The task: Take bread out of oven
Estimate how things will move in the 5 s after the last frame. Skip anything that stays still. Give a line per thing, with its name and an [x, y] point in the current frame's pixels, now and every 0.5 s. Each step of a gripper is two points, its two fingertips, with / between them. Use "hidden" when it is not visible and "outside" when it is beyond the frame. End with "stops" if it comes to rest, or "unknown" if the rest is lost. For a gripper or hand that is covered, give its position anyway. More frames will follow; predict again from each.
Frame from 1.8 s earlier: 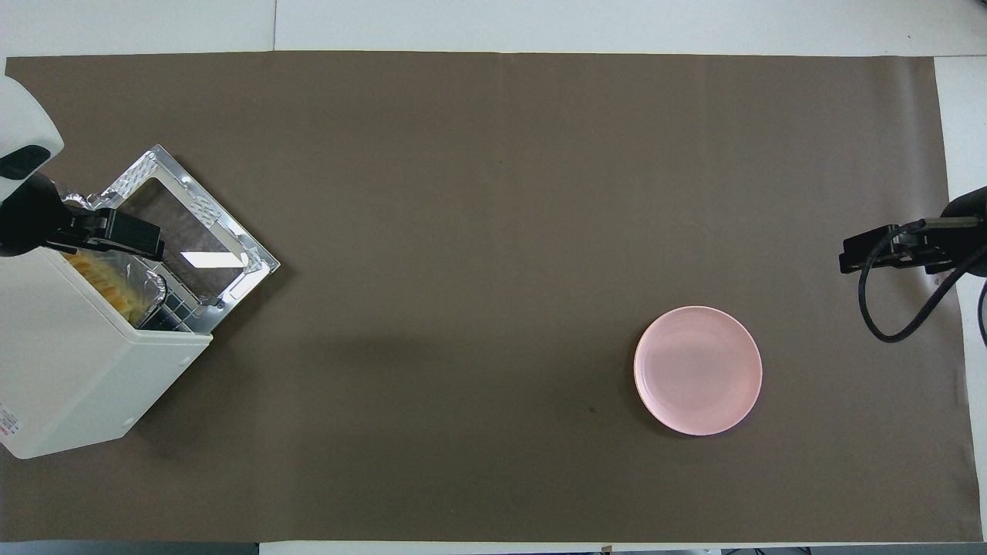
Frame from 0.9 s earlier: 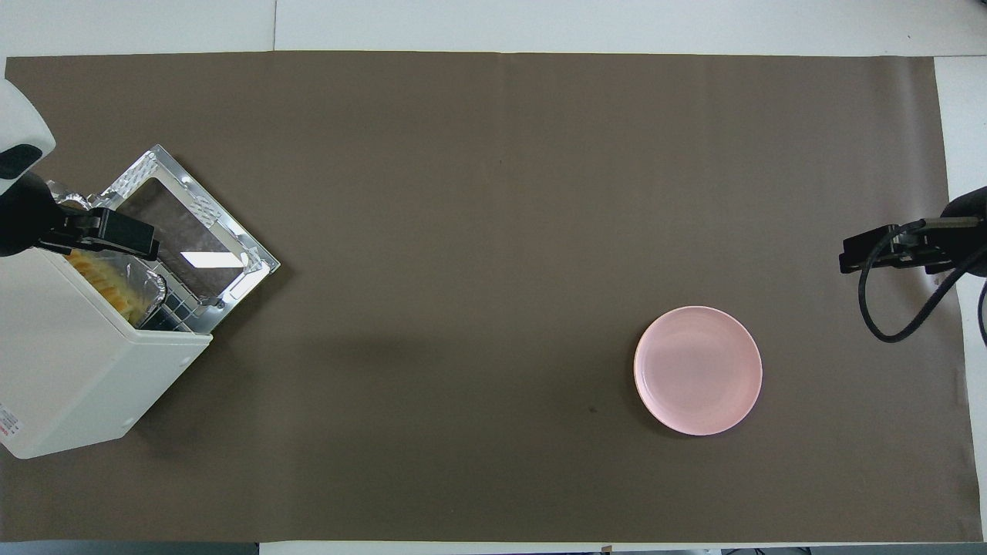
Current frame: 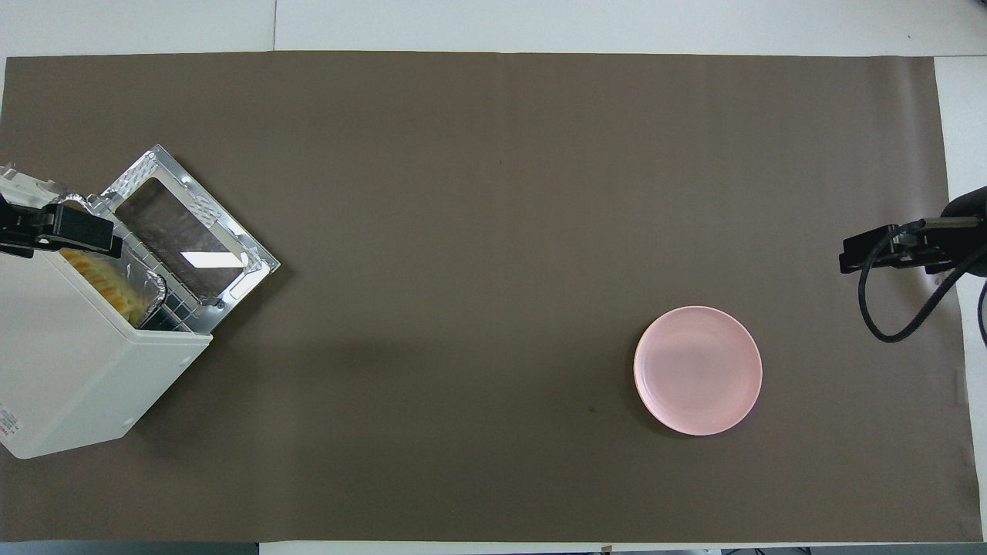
aluminium foil tray: [97, 271] [97, 271] [97, 271] [97, 271] [97, 271] [99, 271] [105, 267] [131, 256] [233, 242] [341, 251] [390, 264]
golden ridged bread roll: [96, 279] [96, 279] [96, 279] [96, 279] [96, 279] [98, 278] [104, 276] [132, 263] [230, 248] [287, 240] hidden
robot's left gripper: [110, 246]/[26, 247] [107, 226]/[20, 238] [153, 191]/[81, 225] [146, 183]/[94, 228] [161, 204]/[112, 246] [160, 214]/[114, 254] [137, 236]/[126, 246] [160, 213]/[159, 214] [242, 175]/[241, 176] [388, 206]/[387, 207] [432, 218]/[431, 218]

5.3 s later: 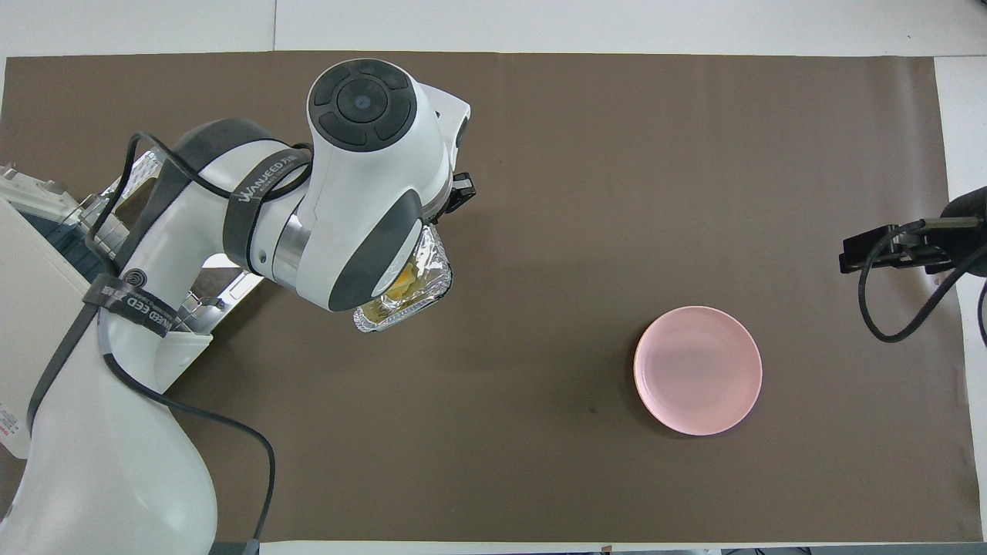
aluminium foil tray: [384, 257] [422, 236] [473, 240] [513, 274] [518, 280] stops
golden ridged bread roll: [375, 264] hidden [459, 236] [499, 275] [504, 282] stops
robot's left gripper: [429, 214]/[428, 215] [462, 215]/[461, 215] [523, 243]/[522, 243] [553, 270]/[552, 270] [564, 273]/[555, 273] [574, 254]/[529, 260] [475, 178]/[400, 186] [267, 162]/[182, 165] [150, 231]/[57, 237] [102, 269]/[10, 269] [99, 290]/[6, 288]
robot's right gripper: [927, 263]/[846, 262] [927, 263]/[846, 262] [927, 263]/[846, 262] [927, 263]/[846, 262] [927, 263]/[846, 262] [927, 263]/[846, 262] [927, 263]/[846, 262] [927, 263]/[846, 262] [927, 263]/[846, 262] [900, 269]/[822, 270] [751, 288]/[683, 295]

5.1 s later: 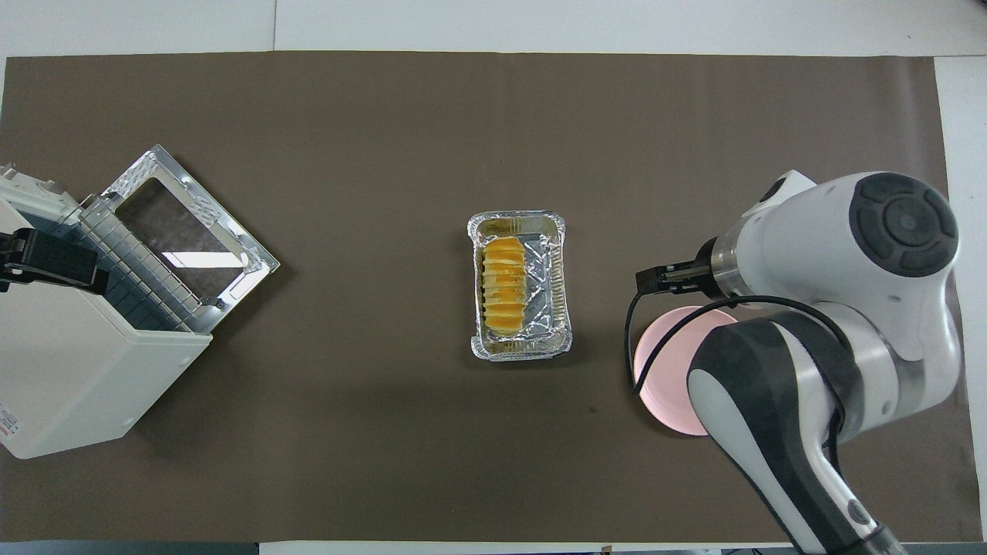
aluminium foil tray: [520, 285] [520, 285] [520, 285] [520, 285] [523, 281] [609, 245] [682, 232] [717, 232] [704, 236] stops
golden ridged bread roll: [503, 284] [503, 284] [503, 284] [503, 284] [508, 279] [590, 247] [659, 235] [692, 235] [681, 239] stops
robot's left gripper: [94, 282]/[2, 281] [100, 273]/[9, 272] [137, 276]/[55, 275] [137, 280]/[55, 280] [126, 278]/[42, 278] [114, 280]/[27, 281] stops
robot's right gripper: [716, 276]/[651, 284] [638, 273]/[579, 276] [591, 289]/[536, 289] [579, 290]/[546, 287] [562, 287]/[561, 287] [650, 248]/[649, 248] [744, 232]/[743, 232] [751, 240]/[751, 240] [736, 244]/[735, 244] [746, 247]/[726, 245] [765, 232]/[711, 231]

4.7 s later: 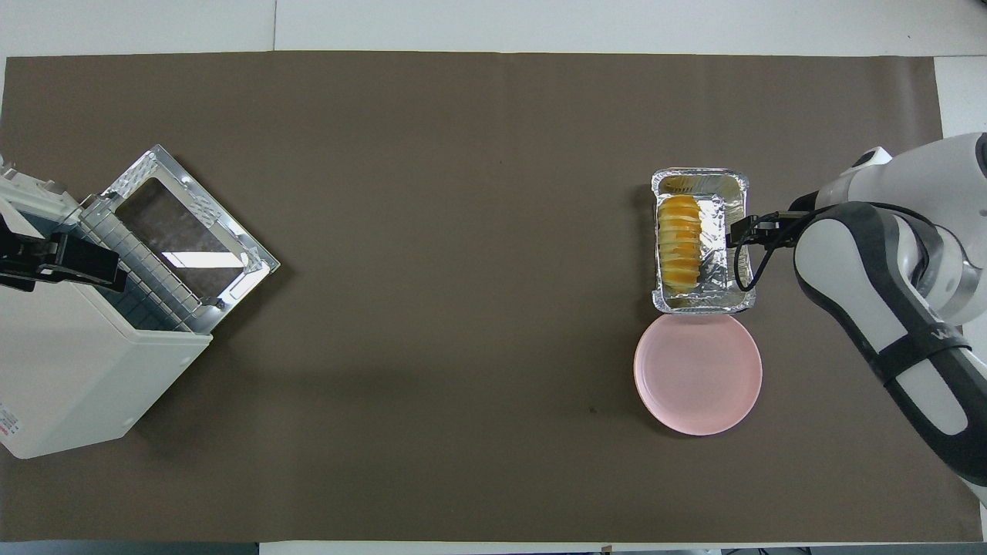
golden ridged bread roll: [679, 242] [679, 242] [679, 242] [679, 242] [684, 242] [706, 239] [726, 283] [719, 351] [701, 367] stops
robot's right gripper: [766, 241]/[731, 239] [729, 238]/[676, 237] [721, 252]/[670, 249] [719, 259]/[671, 256] [695, 260]/[685, 260] [701, 255]/[697, 254] [752, 301]/[747, 301] [724, 384]/[719, 384] [710, 387]/[705, 387] [703, 381]/[698, 381] [729, 352]/[682, 351]

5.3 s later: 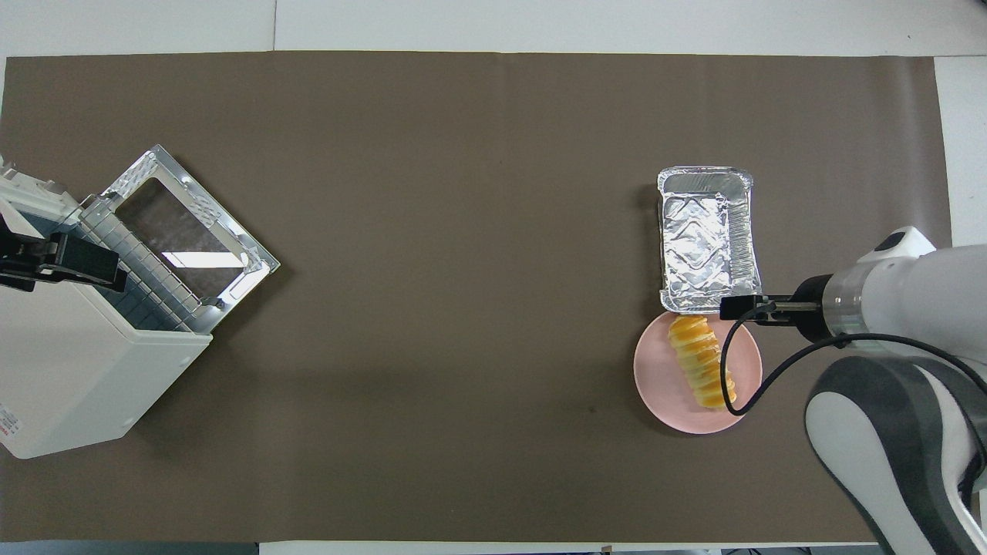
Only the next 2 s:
robot's right gripper: [792, 312]/[728, 309] [911, 266]/[834, 262] [985, 236]/[898, 231] [985, 239]/[900, 233] [984, 254]/[898, 251]

